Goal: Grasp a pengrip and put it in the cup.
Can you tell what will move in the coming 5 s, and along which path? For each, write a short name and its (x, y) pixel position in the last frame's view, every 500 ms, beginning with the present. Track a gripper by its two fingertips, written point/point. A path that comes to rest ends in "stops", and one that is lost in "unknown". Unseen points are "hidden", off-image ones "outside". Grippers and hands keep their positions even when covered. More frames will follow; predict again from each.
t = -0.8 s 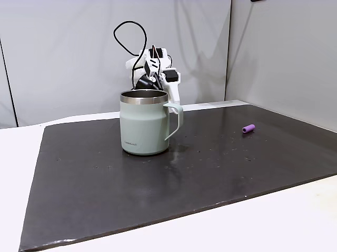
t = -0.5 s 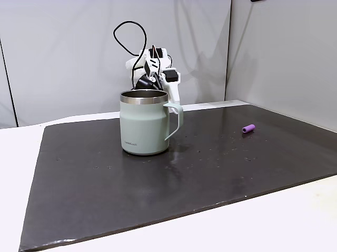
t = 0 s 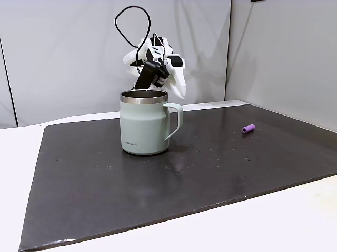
purple pen grip: (249, 129) (249, 129) (249, 129) (249, 129) (249, 129) (248, 129) (248, 128) (246, 128) (227, 112) (196, 90) (160, 81)
white robot gripper: (184, 98)/(181, 97) (204, 78)/(201, 77) (217, 92)/(214, 90) (230, 105)/(226, 102) (239, 115)/(231, 113) (245, 122)/(236, 120) (248, 126)/(240, 123) (250, 129)/(243, 126) (231, 114)/(226, 110) (202, 92)/(197, 88) (166, 82)/(162, 79)

